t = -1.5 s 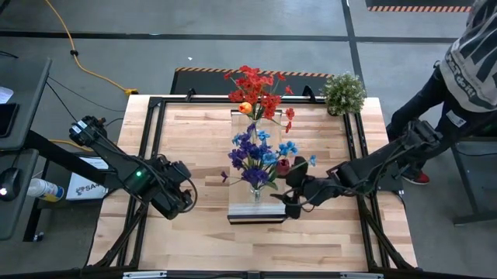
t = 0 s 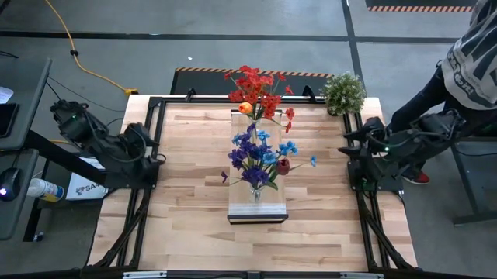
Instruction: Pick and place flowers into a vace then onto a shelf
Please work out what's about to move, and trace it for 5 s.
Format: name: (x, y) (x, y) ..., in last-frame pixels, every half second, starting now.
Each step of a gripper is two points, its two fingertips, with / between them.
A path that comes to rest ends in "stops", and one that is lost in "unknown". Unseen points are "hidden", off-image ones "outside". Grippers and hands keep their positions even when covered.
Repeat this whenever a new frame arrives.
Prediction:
robot's left gripper: (159, 145)/(165, 162) (164, 148)/(165, 165) (174, 159)/(169, 175) (183, 170)/(175, 188) (187, 174)/(178, 193) (184, 161)/(178, 181) (182, 151)/(178, 171) (182, 144)/(180, 164) (182, 144)/(179, 164) (182, 145)/(179, 166) (185, 148)/(180, 170)
robot's right gripper: (336, 150)/(341, 138) (350, 143)/(351, 131) (352, 148)/(349, 136) (344, 160)/(339, 147) (340, 167)/(335, 152) (338, 160)/(335, 144) (338, 150)/(337, 135) (344, 132)/(348, 118) (337, 152)/(336, 136) (322, 150)/(323, 136) (322, 150)/(322, 135)

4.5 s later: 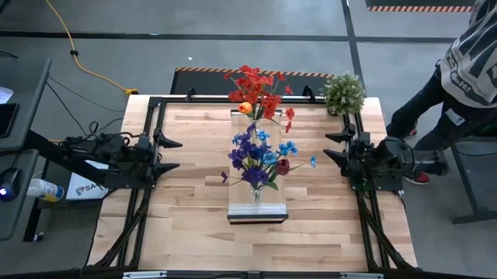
robot's left gripper: (182, 145)/(179, 166) (185, 148)/(180, 170) (189, 153)/(184, 175) (192, 156)/(187, 177) (197, 160)/(192, 180) stops
robot's right gripper: (322, 150)/(323, 136) (322, 150)/(322, 135) (325, 152)/(324, 137) (320, 155)/(319, 139) (317, 154)/(316, 140) (316, 158)/(315, 142) (314, 160)/(312, 146) stops

